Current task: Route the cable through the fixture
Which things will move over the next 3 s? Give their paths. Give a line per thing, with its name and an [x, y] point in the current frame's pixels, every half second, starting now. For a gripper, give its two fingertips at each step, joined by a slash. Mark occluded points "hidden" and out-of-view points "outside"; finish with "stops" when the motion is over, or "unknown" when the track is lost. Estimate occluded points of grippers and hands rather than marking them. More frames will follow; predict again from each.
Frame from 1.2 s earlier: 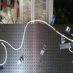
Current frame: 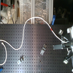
white cable with red mark: [24, 30] [23, 29] [22, 29] [22, 28] [22, 28] [22, 28] [21, 27]
robot's right gripper: [66, 23]/[66, 22] [62, 23]/[62, 23] [60, 22]/[60, 22] [60, 22]/[60, 22] [60, 22]/[60, 21] [59, 21]/[59, 21] [56, 22]/[56, 21]

